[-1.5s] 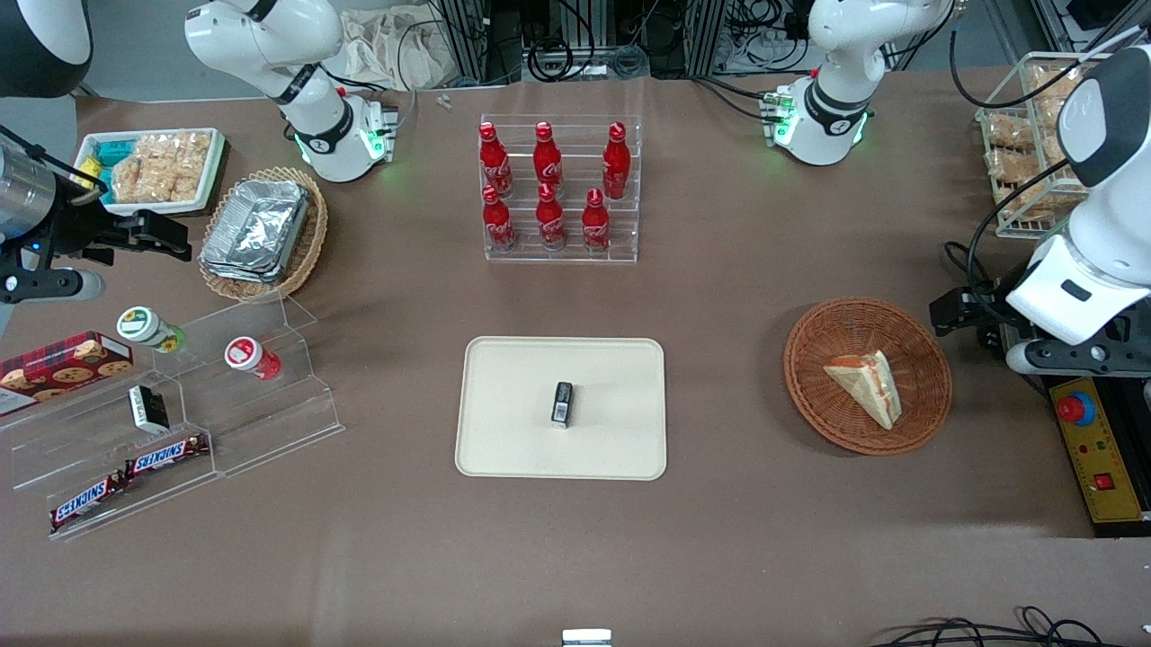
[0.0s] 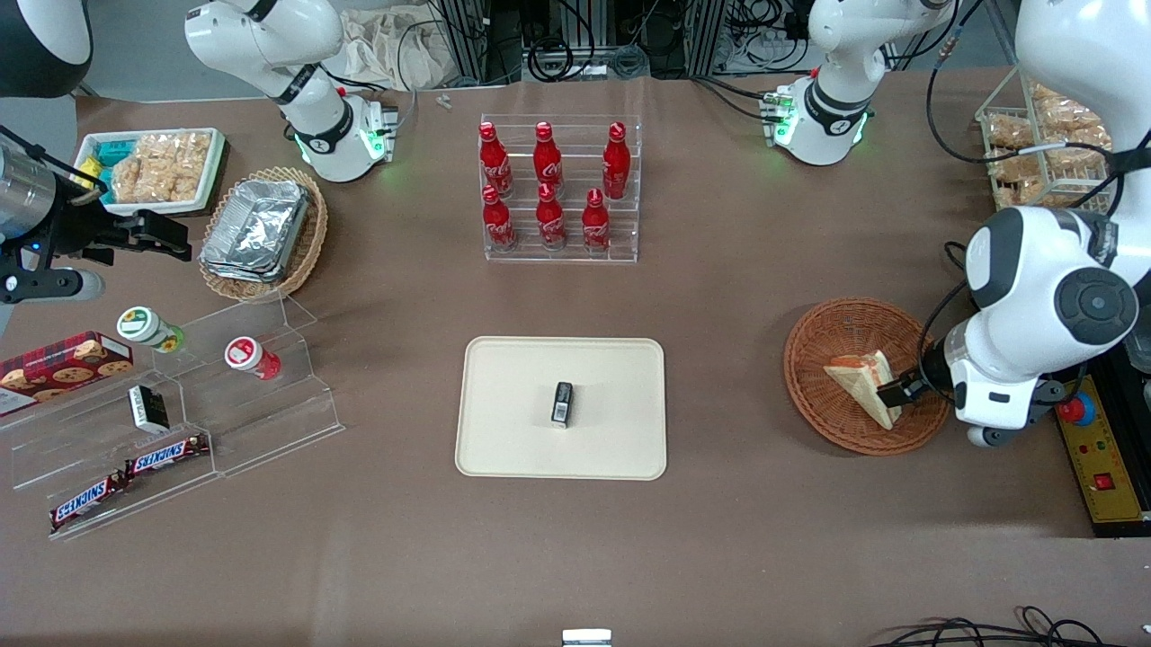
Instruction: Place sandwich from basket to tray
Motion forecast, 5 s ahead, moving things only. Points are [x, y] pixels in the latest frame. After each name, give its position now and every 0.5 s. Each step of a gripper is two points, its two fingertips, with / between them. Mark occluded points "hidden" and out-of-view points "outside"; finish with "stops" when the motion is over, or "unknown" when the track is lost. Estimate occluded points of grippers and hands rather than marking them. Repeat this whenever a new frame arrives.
triangular wrapped sandwich: [867, 385] [867, 385] [867, 385] [867, 385] [867, 388] [879, 381] [887, 362] [774, 357] [659, 393] [640, 410] [635, 412]
gripper: [890, 401]/[933, 369] [879, 409]/[918, 378] [865, 406]/[900, 376] [858, 403]/[892, 374] [865, 397]/[879, 384] [886, 389]/[896, 382] [891, 354]/[901, 352] [762, 344]/[773, 344] [647, 381]/[656, 381] [634, 403]/[642, 404] [620, 411]/[653, 413]

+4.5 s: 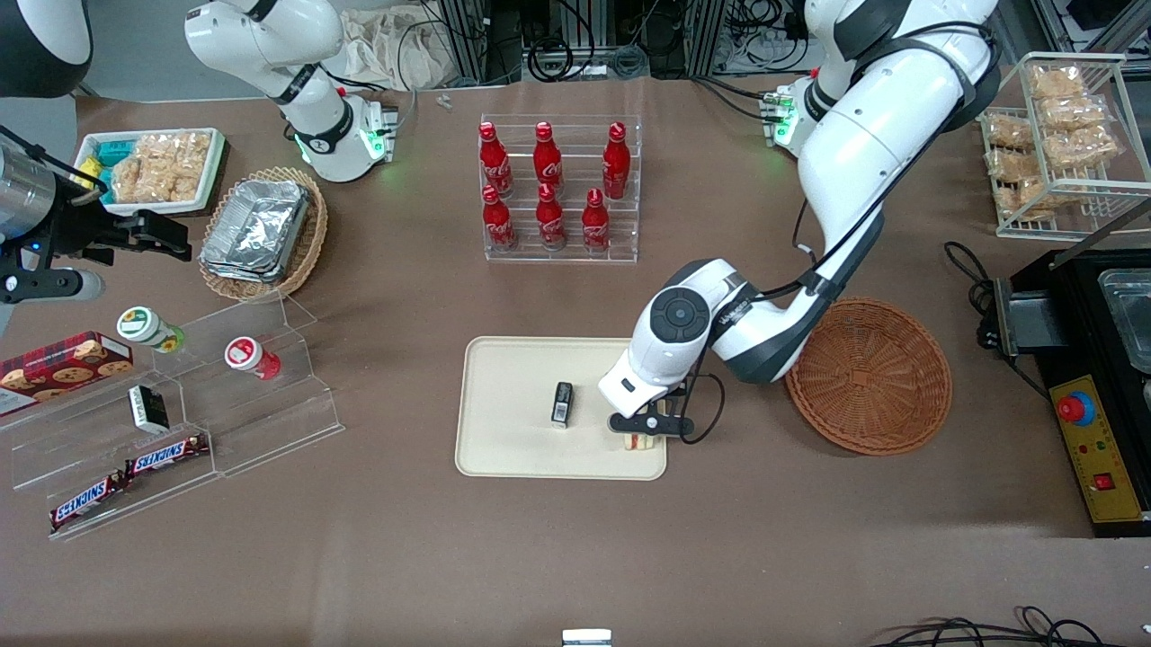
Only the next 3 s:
gripper: [633, 404]/[641, 404] [620, 412]/[655, 414] [691, 407]/[750, 401] [811, 319]/[877, 305] [901, 306]/[972, 291] [992, 301]/[1064, 291] [980, 301]/[1054, 295]

